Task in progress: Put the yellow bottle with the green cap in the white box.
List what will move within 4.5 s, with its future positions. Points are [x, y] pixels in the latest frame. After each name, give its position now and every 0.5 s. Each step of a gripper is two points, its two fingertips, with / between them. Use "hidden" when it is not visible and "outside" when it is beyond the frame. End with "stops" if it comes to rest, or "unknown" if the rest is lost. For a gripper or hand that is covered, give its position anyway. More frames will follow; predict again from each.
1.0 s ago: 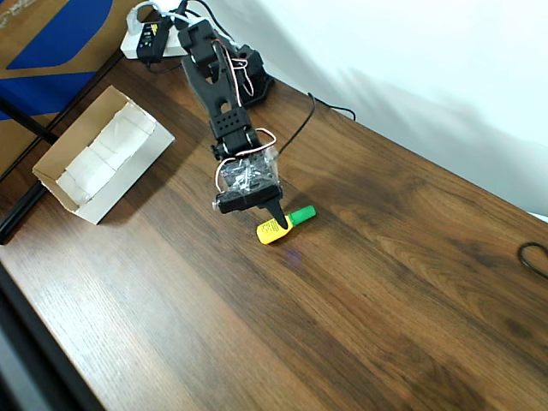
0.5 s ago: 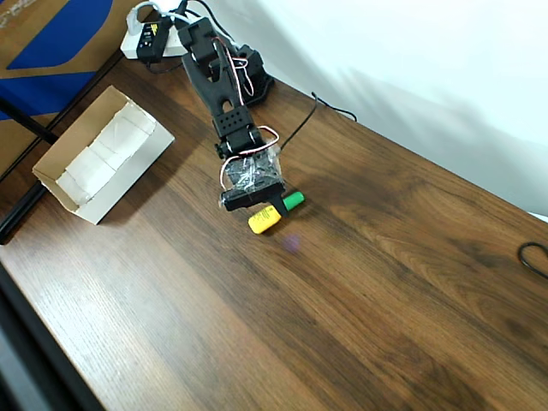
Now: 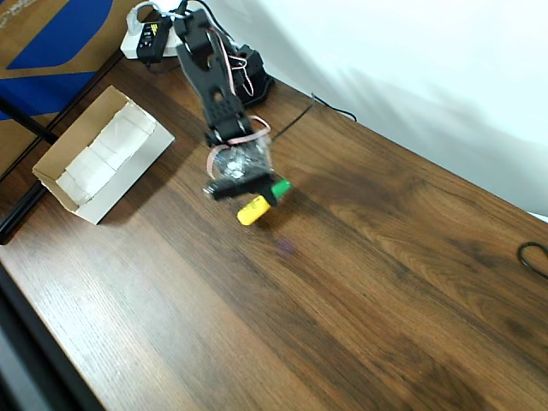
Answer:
yellow bottle with green cap: [263, 203] [179, 170] [124, 138] [98, 111] [97, 128] [103, 139] [110, 151] [114, 158] stops
gripper: [275, 233]/[286, 228] [174, 192]/[185, 190] [69, 135]/[74, 139] [54, 107]/[54, 113] [46, 130]/[46, 135] [47, 129]/[45, 143] [66, 114]/[66, 114] [133, 127]/[133, 127] [159, 151]/[159, 151] [174, 152]/[174, 152]

